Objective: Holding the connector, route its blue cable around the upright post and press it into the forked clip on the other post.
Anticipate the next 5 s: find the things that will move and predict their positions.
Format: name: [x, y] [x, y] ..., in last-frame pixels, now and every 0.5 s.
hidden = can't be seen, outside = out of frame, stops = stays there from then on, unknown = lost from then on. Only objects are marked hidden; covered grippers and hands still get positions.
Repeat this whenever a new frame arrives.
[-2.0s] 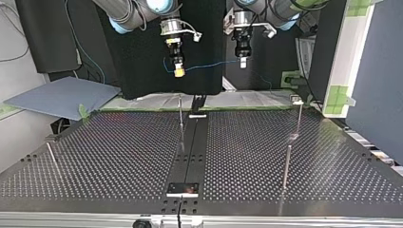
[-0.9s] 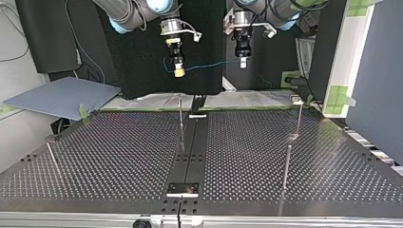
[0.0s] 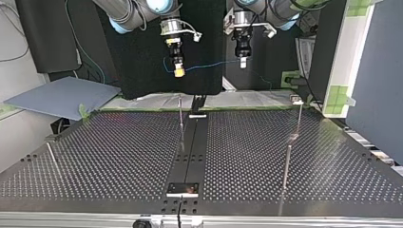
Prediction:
blue cable: [203, 66] [203, 66] [203, 66] [203, 66] [203, 66] [207, 59] [208, 57] [204, 65] [200, 79] [204, 91] [214, 105]
robot's left gripper: [243, 66] [243, 66] [243, 66] [243, 66] [243, 66] [239, 57] [238, 58] [242, 64] [240, 78] [252, 95] [274, 114]
robot's right gripper: [180, 72] [180, 72] [180, 72] [180, 73] [180, 72] [190, 63] [189, 61] [178, 67] [173, 85] [167, 98] [168, 110]

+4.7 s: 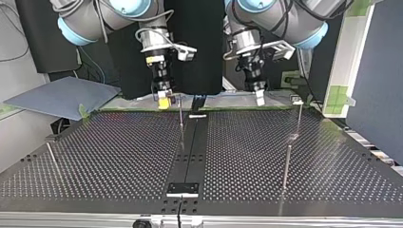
blue cable: [207, 96] [219, 110] [232, 125] [245, 140] [248, 144] [250, 148] [250, 152] [248, 154] [244, 150] [240, 144] [238, 139]
robot's left gripper: [260, 103] [287, 120] [314, 141] [322, 157] [334, 165] [329, 174] [320, 176] [315, 176] [302, 170] [297, 166] [295, 164]
robot's right gripper: [167, 103] [170, 114] [178, 127] [184, 142] [188, 149] [195, 148] [197, 152] [198, 156] [200, 151] [202, 138] [198, 128]

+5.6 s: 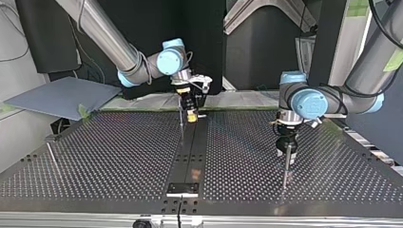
blue cable: [237, 134] [233, 127] [230, 122] [227, 119] [226, 117] [224, 117] [223, 116] [221, 118] [220, 123] stops
robot's right gripper: [194, 115] [190, 100] [188, 83] [180, 77] [174, 70] [170, 66] [168, 70] [161, 72] [158, 80] [156, 87] [155, 83]

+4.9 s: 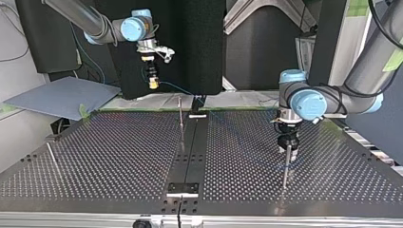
robot's left gripper: [288, 155] [289, 153] [285, 149] [283, 142] [282, 135] [285, 134] [299, 134] [296, 134] [272, 125] [250, 115] [256, 109]

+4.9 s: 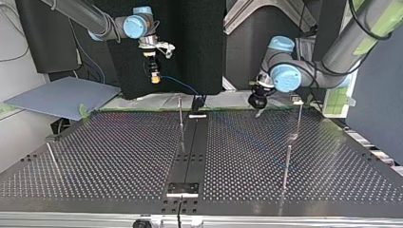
robot's left gripper: [254, 111] [269, 112] [289, 126] [317, 139] [333, 148] [320, 147] [308, 137] [303, 139] [310, 135] [316, 133] [315, 133]

